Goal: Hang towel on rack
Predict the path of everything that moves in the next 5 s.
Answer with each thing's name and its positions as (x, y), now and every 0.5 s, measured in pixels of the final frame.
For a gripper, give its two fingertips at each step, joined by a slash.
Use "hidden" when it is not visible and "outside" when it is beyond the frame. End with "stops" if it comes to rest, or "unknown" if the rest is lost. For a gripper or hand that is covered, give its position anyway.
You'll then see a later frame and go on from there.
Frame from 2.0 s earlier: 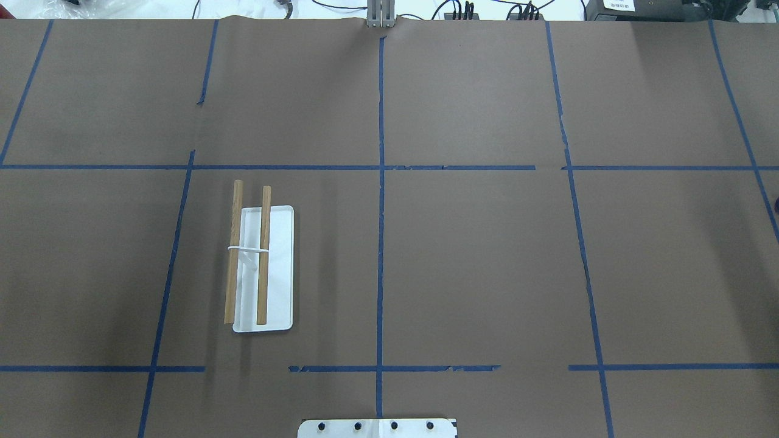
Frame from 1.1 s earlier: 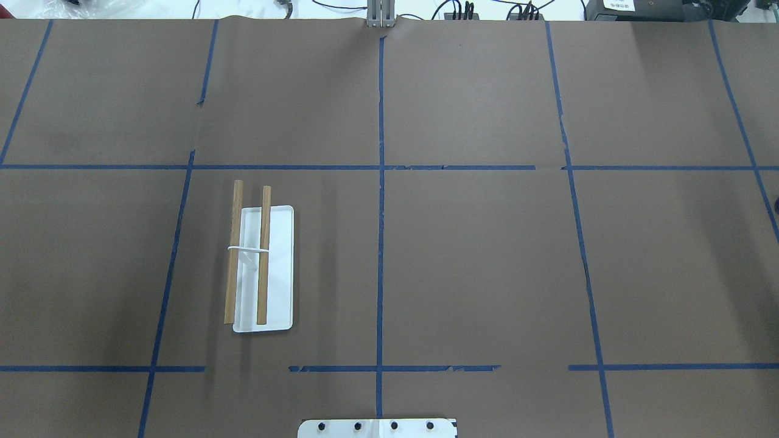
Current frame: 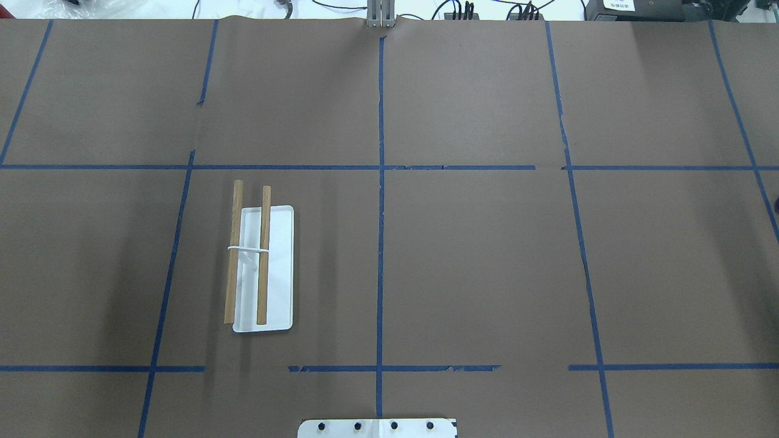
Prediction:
purple towel: (778, 206) (778, 206) (778, 206) (778, 206) (778, 206) (778, 207) (775, 207) (758, 191) (687, 143) (582, 110) (513, 112)
robot's left gripper: outside outside outside outside outside outside outside outside outside (44, 38)/(84, 42) (207, 45)/(244, 19)
robot's right gripper: outside outside outside outside outside outside outside (760, 166)/(760, 165) (692, 110)/(693, 109) (591, 76)/(591, 76) (526, 73)/(526, 73)

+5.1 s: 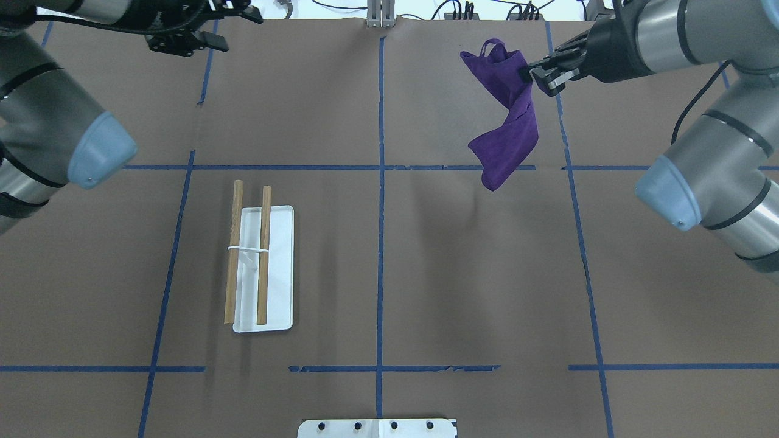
purple towel: (505, 112) (464, 129) (422, 147) (402, 151) (404, 142) (405, 136) (402, 139) (400, 142) (394, 152) (384, 166) (366, 181)
robot's left gripper: (222, 46)/(257, 19) (305, 58)/(333, 26) (337, 92)/(359, 68) (340, 112)/(364, 87) (339, 121)/(363, 96) (341, 123)/(365, 99) (341, 122)/(365, 98) (341, 122)/(365, 98) (341, 124)/(363, 102) (354, 121)/(354, 121) (348, 123)/(348, 122)
robot's right gripper: (518, 75)/(518, 75) (441, 103)/(441, 103) (405, 130)/(406, 129) (410, 126)/(410, 125) (416, 111)/(416, 110) (414, 107)/(414, 107) (411, 112)/(411, 111) (407, 116)/(408, 115) (403, 119)/(404, 118) (406, 120)/(407, 119) (400, 143)/(416, 127)

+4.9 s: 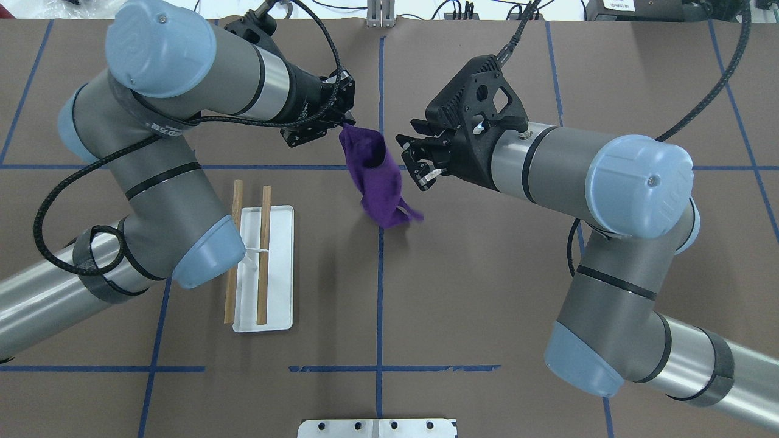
purple towel: (376, 178) (319, 194) (299, 208) (265, 213) (255, 213) (263, 214) stops
robot's left gripper: (350, 122)/(351, 122) (319, 140)/(320, 139) (249, 177)/(250, 176) (188, 206)/(189, 206) (176, 213)/(177, 213) (172, 215)/(184, 215) (92, 170)/(135, 186) outside outside outside outside
robot's right gripper: (402, 136)/(409, 129) (425, 152)/(464, 121) (504, 119)/(550, 97) (561, 102)/(605, 79) (602, 96)/(643, 70) (630, 91)/(671, 66) (714, 96)/(757, 71) outside outside outside outside

